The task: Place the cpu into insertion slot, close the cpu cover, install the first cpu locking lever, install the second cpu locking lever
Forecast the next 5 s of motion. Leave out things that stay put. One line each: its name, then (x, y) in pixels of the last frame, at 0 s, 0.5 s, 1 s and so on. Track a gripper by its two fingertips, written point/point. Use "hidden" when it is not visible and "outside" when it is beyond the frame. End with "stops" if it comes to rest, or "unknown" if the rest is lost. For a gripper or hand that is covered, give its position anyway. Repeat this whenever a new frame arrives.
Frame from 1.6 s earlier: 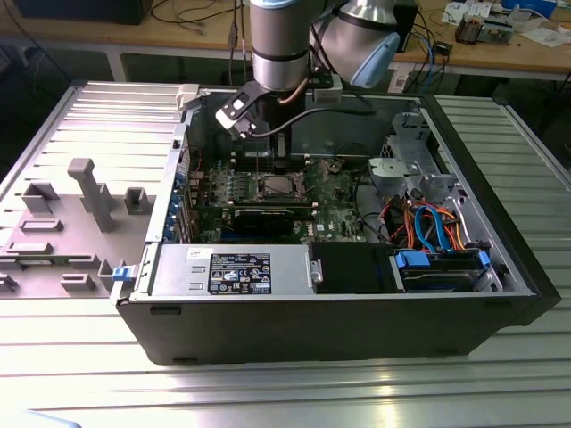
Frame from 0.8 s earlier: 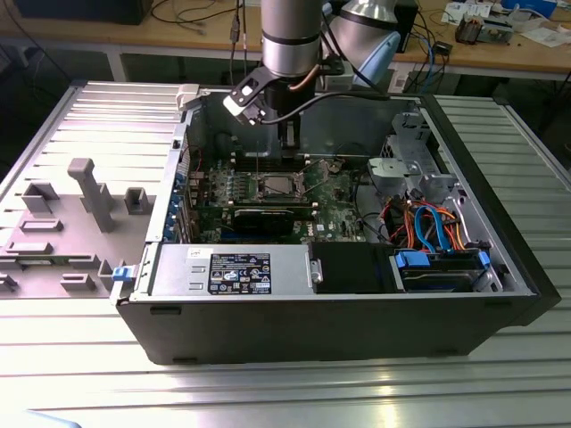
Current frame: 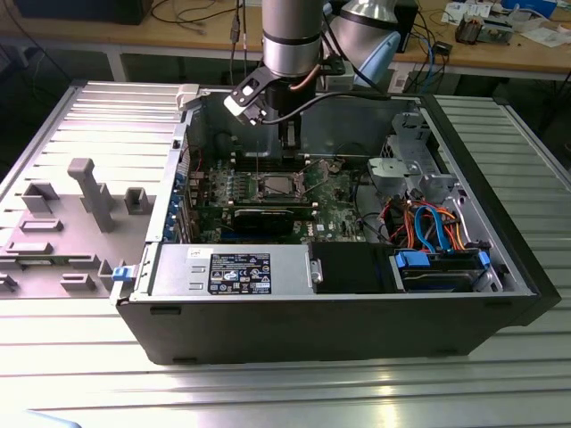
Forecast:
gripper: (288, 164)/(288, 164) (289, 164)/(289, 164) (291, 164)/(291, 164) (296, 162)/(296, 162) (307, 162)/(307, 162) (312, 163)/(312, 162) (321, 163)/(321, 162) (331, 163)/(331, 163) (337, 164)/(337, 164) (340, 168)/(340, 167) (339, 170)/(339, 170)

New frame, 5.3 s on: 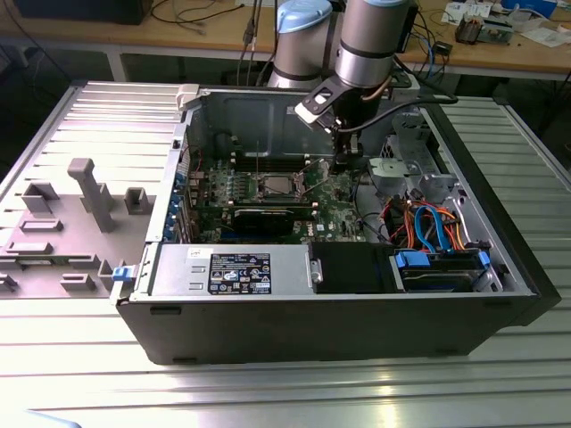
gripper: (338, 170)/(338, 170) (337, 170)/(337, 170) (337, 170)/(337, 170) (336, 170)/(336, 170) (335, 170)/(335, 169) (334, 170)/(334, 169) (330, 170)/(330, 169) (328, 170)/(328, 169) stops

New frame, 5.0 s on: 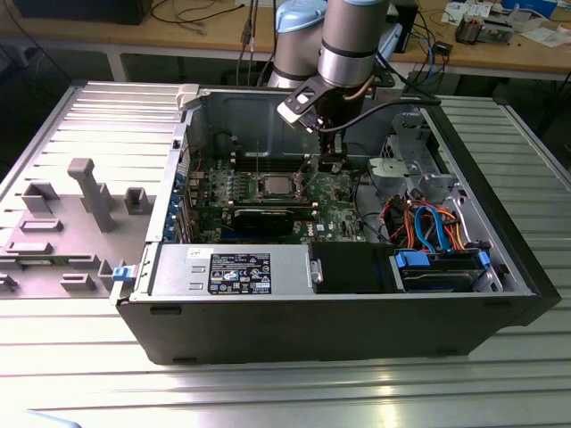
gripper: (324, 170)/(324, 169) (323, 169)/(323, 169) (321, 169)/(321, 169) (319, 169)/(319, 169) (317, 169)/(317, 169) (316, 169)/(316, 169) (315, 169)/(315, 169) (314, 169)/(314, 169) stops

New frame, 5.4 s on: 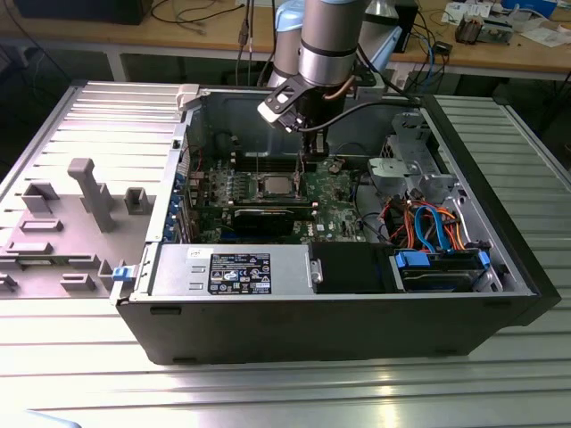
metal cpu cover: (299, 171) (290, 177) (281, 183) stops
gripper: (309, 169)/(309, 169) (308, 169)/(308, 169) (307, 169)/(307, 169) (305, 170)/(305, 170) (298, 172)/(298, 172) (291, 174)/(291, 173) (291, 174)/(291, 173) (291, 174)/(291, 173) (290, 174)/(290, 174) (283, 176)/(283, 175) (271, 179)/(271, 178)

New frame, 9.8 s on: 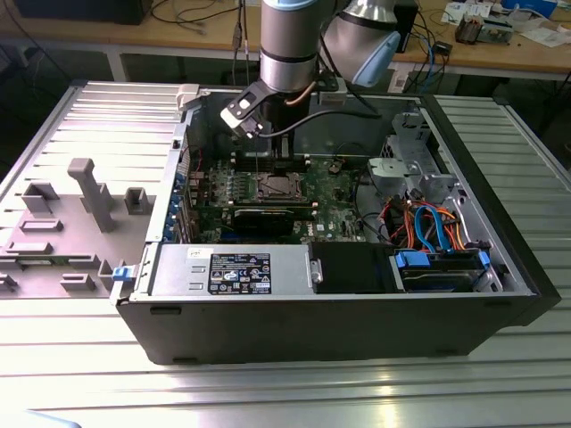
gripper: (279, 173)/(279, 173) (280, 169)/(280, 169) (280, 161)/(280, 161) stops

